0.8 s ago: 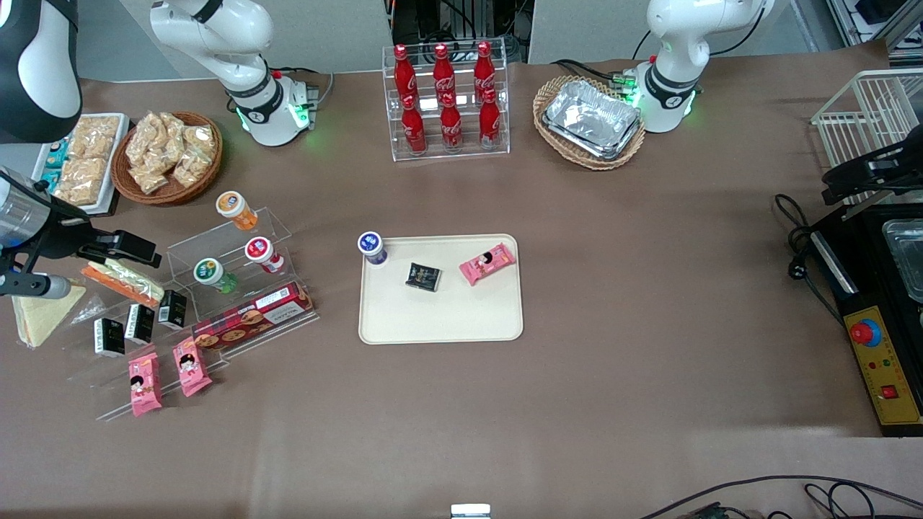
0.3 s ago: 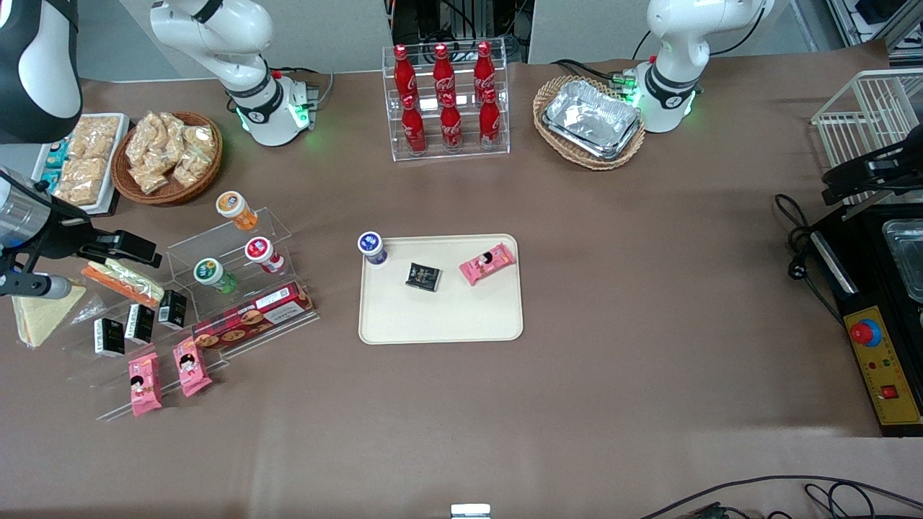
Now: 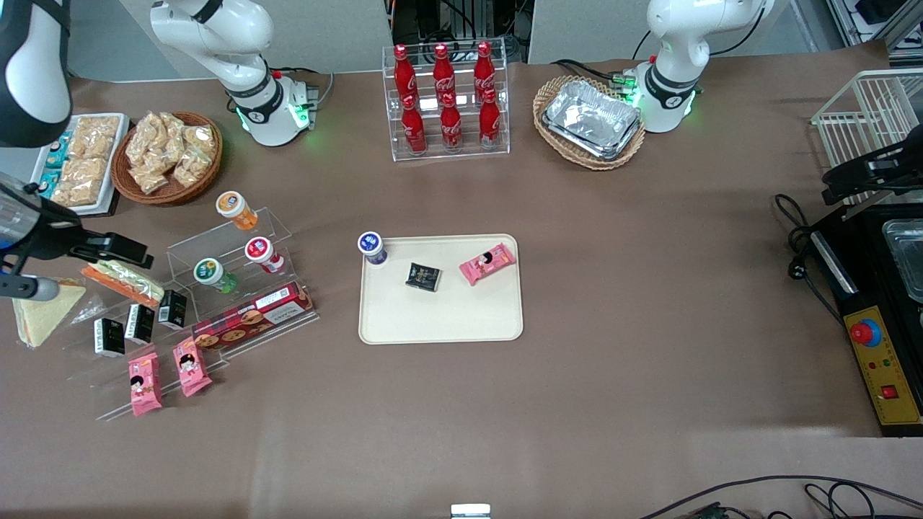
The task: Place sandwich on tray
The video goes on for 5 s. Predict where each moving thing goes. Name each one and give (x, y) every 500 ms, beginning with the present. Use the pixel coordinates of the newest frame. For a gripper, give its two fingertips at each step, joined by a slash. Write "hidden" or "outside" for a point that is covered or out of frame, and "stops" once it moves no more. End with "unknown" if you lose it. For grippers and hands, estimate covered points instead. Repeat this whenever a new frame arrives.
wrapped triangular sandwich: (43, 307) (43, 307) (43, 307) (43, 307) (43, 307) (43, 307) (39, 309) (39, 313) (62, 323) (134, 330) (243, 326)
gripper: (102, 259)/(150, 264) (20, 247)/(64, 263) outside outside/(1, 294) (5, 283)/(32, 308) (21, 286)/(48, 309) (26, 293)/(40, 302) (12, 294)/(23, 299) (30, 312)/(46, 309) (104, 327)/(120, 319) (216, 323)/(229, 313)

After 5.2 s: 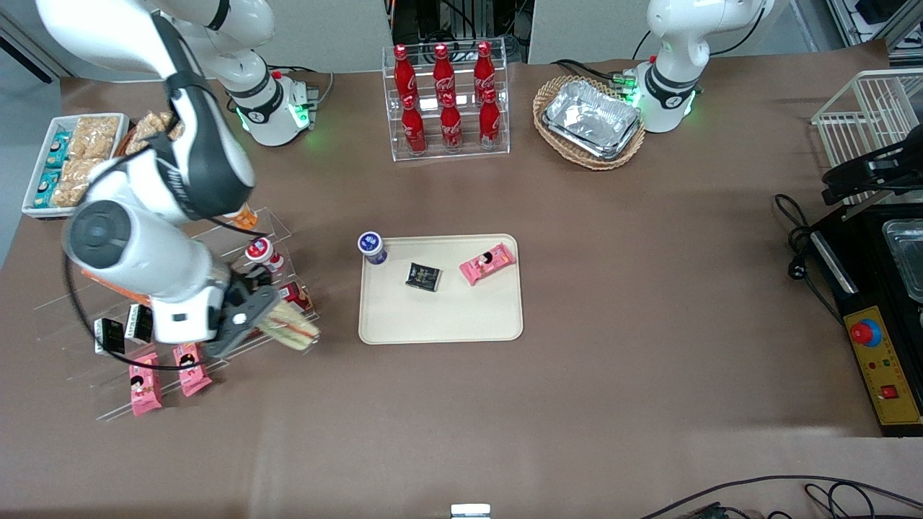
wrapped triangular sandwich: (286, 324) (359, 309) (396, 313) (424, 322) (428, 320) (435, 323) stops
gripper: (255, 318)/(266, 307) (327, 305)/(335, 292) (381, 308)/(387, 295) (401, 323)/(406, 311) (416, 323)/(418, 310) (426, 329)/(428, 314) (424, 336)/(439, 301) (387, 330)/(409, 292) (295, 305)/(328, 267) (156, 297)/(205, 269) (68, 267)/(124, 254)

